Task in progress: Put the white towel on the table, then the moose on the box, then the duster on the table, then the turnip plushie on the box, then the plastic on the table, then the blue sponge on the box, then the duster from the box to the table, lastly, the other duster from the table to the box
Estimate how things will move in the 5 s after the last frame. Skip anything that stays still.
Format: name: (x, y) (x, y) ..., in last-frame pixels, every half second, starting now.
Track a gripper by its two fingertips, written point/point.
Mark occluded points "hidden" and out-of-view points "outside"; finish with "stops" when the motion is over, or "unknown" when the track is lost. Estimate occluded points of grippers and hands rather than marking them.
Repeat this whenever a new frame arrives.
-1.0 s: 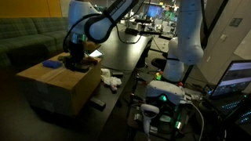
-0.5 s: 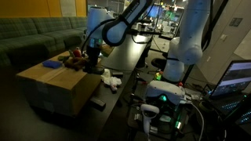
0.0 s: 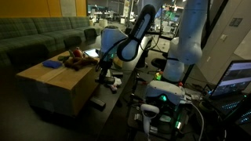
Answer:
dark rectangular duster: (105, 80) (108, 86) (108, 92) (106, 94) (105, 96) stops
gripper: (103, 79)/(101, 84) (106, 84)/(104, 89) (108, 92)/(106, 96) (105, 93)/(102, 97) (105, 91)/(102, 96) (106, 89)/(102, 95) (104, 92)/(100, 99) (103, 96)/(99, 103) (102, 99)/(98, 106) (101, 100)/(98, 108) (101, 102)/(98, 109)

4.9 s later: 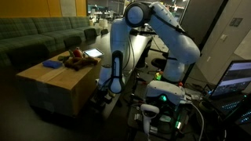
dark rectangular duster: (97, 103) (97, 104) (97, 101) (101, 91) (101, 79) (95, 67) (85, 68) (76, 69) (69, 72) (66, 72) (66, 74)
gripper: (101, 101)/(98, 109) (100, 103)/(98, 108) (101, 100)/(99, 104) (108, 92)/(107, 96) (107, 79)/(105, 82) (100, 63)/(99, 66) (88, 63)/(87, 66) (80, 67)/(79, 72) (74, 71)/(72, 77) (71, 71)/(68, 76) (71, 66)/(66, 76)

